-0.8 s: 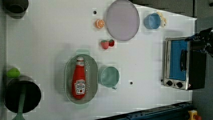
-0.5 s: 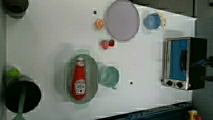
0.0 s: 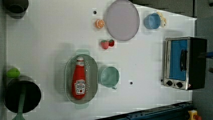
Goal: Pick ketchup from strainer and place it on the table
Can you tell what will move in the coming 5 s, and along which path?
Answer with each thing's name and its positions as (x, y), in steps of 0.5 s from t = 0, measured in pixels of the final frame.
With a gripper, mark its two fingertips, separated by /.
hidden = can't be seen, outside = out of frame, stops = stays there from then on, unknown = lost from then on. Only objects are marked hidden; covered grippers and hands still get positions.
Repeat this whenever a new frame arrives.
red ketchup bottle: (79, 79) (79, 79) (79, 79) (79, 79) (80, 78) (81, 79) (82, 84) (82, 88) (94, 81) (125, 61) (154, 51)
robot gripper: (197, 56)/(201, 55) (134, 67)/(136, 64) (97, 82)/(99, 83) (80, 83)/(82, 85) (79, 80)/(78, 81) (78, 79)/(75, 80) (78, 83)/(75, 84) (78, 87)/(75, 89) (88, 81)/(86, 82) (119, 61)/(117, 60) (149, 50)/(149, 48)

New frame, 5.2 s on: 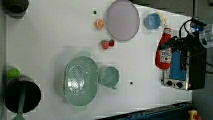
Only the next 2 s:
red ketchup bottle: (164, 49) (159, 53) (150, 57) (141, 61) (136, 63)
robot gripper: (160, 48)/(160, 46) (154, 52)/(154, 51) (154, 52)/(154, 51) (154, 52)/(156, 50) (155, 52)/(156, 50)

